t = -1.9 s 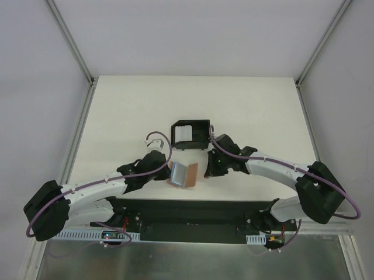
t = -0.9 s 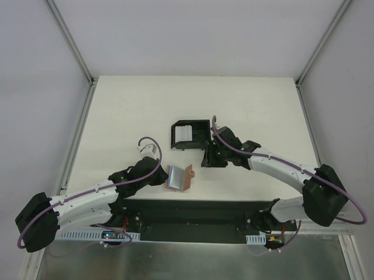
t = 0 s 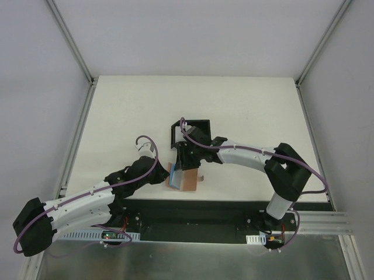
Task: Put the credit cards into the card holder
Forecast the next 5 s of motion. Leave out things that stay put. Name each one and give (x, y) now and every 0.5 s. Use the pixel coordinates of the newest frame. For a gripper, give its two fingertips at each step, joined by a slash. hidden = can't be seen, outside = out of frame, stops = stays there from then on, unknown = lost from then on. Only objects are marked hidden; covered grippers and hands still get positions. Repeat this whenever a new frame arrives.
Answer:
robot's right gripper: (175, 169)/(182, 169) (175, 169)/(180, 169) (179, 170)/(182, 170) (174, 168)/(180, 168) (174, 169)/(180, 169) (177, 168)/(181, 168) (180, 170)/(184, 169) (171, 168)/(176, 168) (173, 170)/(177, 170) (179, 173)/(182, 172) (181, 174)/(186, 172)

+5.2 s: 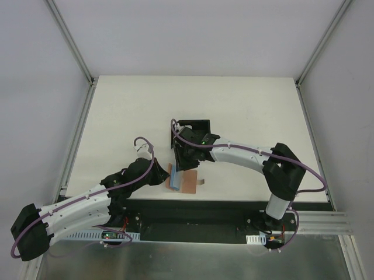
robot's left gripper: (169, 174)/(169, 174) (169, 174)/(169, 174) (169, 174)/(169, 174) (169, 174)/(169, 174) (169, 173)/(169, 173) (170, 173)/(170, 173) (170, 173)/(170, 173) (167, 180)/(167, 180) (165, 182)/(165, 182) (165, 182)/(165, 182) (166, 180)/(166, 180)
robot's right gripper: (178, 170)/(183, 169) (173, 172)/(179, 171) (174, 172)/(180, 171) (175, 175)/(180, 174) (172, 174)/(181, 172) (178, 177)/(187, 174) (185, 177)/(191, 175) (187, 179)/(192, 177) (191, 181)/(197, 179) (195, 181)/(199, 180) (195, 181)/(198, 180)

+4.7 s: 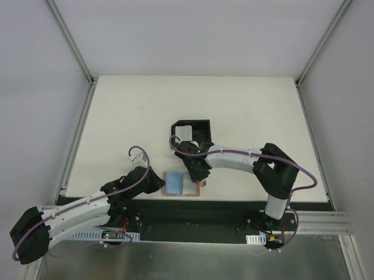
brown card holder with blue sleeves: (181, 184) (182, 183) (182, 183) (182, 182) (182, 181) (182, 181) (182, 180) (181, 179) stops
robot's left gripper: (165, 182)/(165, 182) (166, 179)/(166, 179) (166, 178)/(166, 178) (167, 178)/(167, 178) (165, 180)/(165, 180) (166, 178)/(166, 178) (167, 176)/(167, 176) (166, 175)/(166, 175) stops
robot's right gripper: (196, 181)/(199, 180) (193, 178)/(197, 177) (182, 173)/(186, 171) (191, 184)/(194, 183) (190, 182)/(194, 181) (184, 165)/(192, 163) (189, 132)/(203, 133) (182, 129)/(196, 130) (179, 131)/(193, 133) (180, 131)/(193, 133) (183, 132)/(191, 133)

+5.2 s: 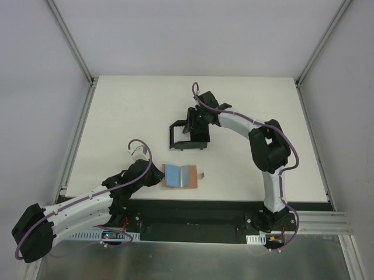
black credit card: hidden hidden (191, 134) (193, 133) (194, 133) (194, 135) (190, 145) (187, 156) (185, 166) (183, 176) (182, 178)
robot's right gripper: (184, 132)/(191, 133) (186, 132)/(190, 133) (188, 132)/(190, 132) (193, 133)/(194, 133) (193, 134)/(193, 134) (195, 133)/(195, 133) (199, 129)/(199, 129) (187, 156)/(187, 156) (184, 173)/(184, 173) (186, 173)/(186, 173) (187, 176)/(187, 176)

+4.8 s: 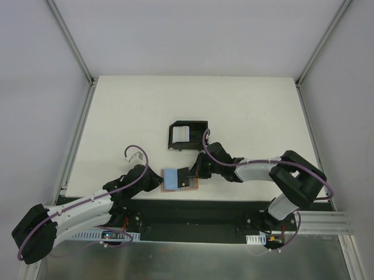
black credit card: (183, 177) (181, 178) (176, 178) (175, 179) (173, 180) (174, 180) (176, 179) (176, 179) (177, 179) (178, 180) (181, 180)
robot's right gripper: (187, 175)/(187, 175) (185, 176)/(185, 176) (180, 175)/(180, 175) (179, 175)/(183, 176) (175, 176)/(179, 177) (176, 177)/(181, 177) (175, 172)/(182, 171) (172, 178)/(181, 176) (172, 178)/(180, 176) (171, 178)/(180, 176) (176, 178)/(183, 176)

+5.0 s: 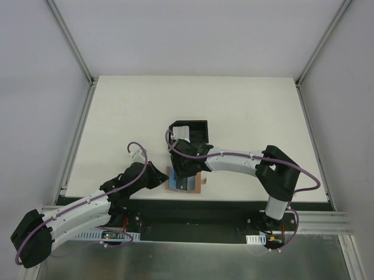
black credit card: (182, 180) (183, 181) (187, 181) (189, 181) (190, 181) (191, 181) (191, 181) (191, 180) (191, 177) (191, 173) (191, 173)
robot's right gripper: (176, 178)/(183, 176) (179, 176)/(184, 174) (185, 177)/(191, 176) (188, 177)/(193, 176) (197, 181)/(203, 180) (185, 176)/(186, 175) (189, 183)/(190, 182) (188, 180)/(189, 180) (188, 135)/(195, 135) (184, 131)/(194, 132) (182, 132)/(193, 134)

